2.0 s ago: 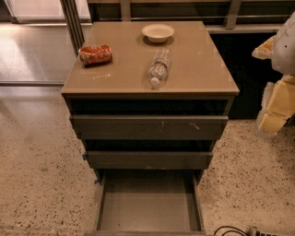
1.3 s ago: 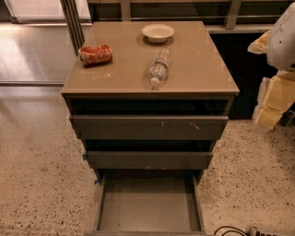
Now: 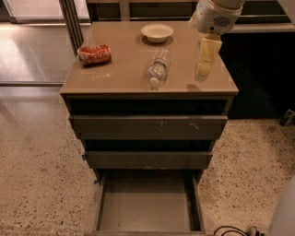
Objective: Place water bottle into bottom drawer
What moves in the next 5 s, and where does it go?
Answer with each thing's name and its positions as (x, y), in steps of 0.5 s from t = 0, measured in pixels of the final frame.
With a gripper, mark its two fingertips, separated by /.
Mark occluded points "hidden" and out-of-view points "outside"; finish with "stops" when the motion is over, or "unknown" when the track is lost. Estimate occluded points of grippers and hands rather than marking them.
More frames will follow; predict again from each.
robot gripper with yellow fingers: (189, 23)/(200, 79) (186, 21)/(199, 74) (173, 26)/(193, 73) (168, 29)/(187, 74) (163, 30)/(182, 75) (160, 29)/(178, 75) (156, 33)/(175, 81) (150, 27)/(165, 78) (149, 28)/(164, 79) (147, 33)/(161, 82) (144, 39)/(159, 85)

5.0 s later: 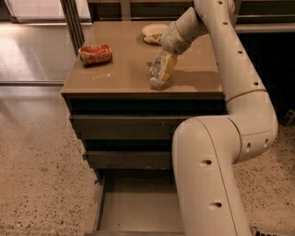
clear plastic water bottle: (160, 67) (158, 66) (154, 63) (154, 62) (154, 62) (154, 61) (154, 55) (159, 48) (162, 45) (165, 43) (167, 41)
robot gripper with yellow fingers: (144, 39)/(159, 85) (144, 42)/(156, 83) (145, 52)/(149, 77) (144, 56)/(147, 75) (144, 57)/(147, 74) (142, 55)/(145, 73) (142, 48)/(147, 66) (144, 41)/(152, 59) (147, 36)/(155, 55) (150, 32)/(157, 53) (153, 29)/(159, 50)

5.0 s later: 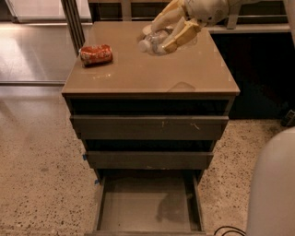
clear plastic water bottle: (167, 41) (189, 47) (183, 75) (177, 90) (176, 95) (177, 118) (180, 153) (171, 183) (170, 189) (166, 196) (162, 201)
robot gripper with yellow fingers: (153, 29)/(159, 50) (172, 31)/(180, 58) (167, 57)/(177, 88) (161, 75)/(170, 104) (161, 81)/(170, 110) (163, 104)/(170, 132) (170, 140)/(171, 167) (163, 171)/(163, 196) (162, 177)/(161, 201) (159, 185)/(158, 208) (156, 192)/(154, 212)

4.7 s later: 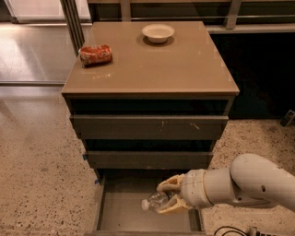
clear plastic water bottle: (164, 200) (161, 202) (156, 203) (149, 201) (141, 202) (137, 206) (134, 207) (129, 209) (126, 213) (129, 208) (133, 201)
robot gripper with yellow fingers: (157, 189)/(156, 211) (155, 193)/(153, 212) (151, 194)/(148, 213) (144, 193)/(142, 210) (138, 195)/(134, 211) (133, 199)/(130, 214) (131, 200)/(127, 215) (127, 203)/(122, 217) (124, 206)/(119, 219) (127, 202)/(121, 215) (130, 196)/(125, 208)

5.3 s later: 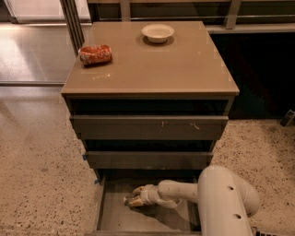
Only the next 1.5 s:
robot gripper with yellow fingers: (132, 193)/(128, 204) (132, 192)/(128, 204) (135, 188)/(128, 204) (137, 184)/(129, 205)

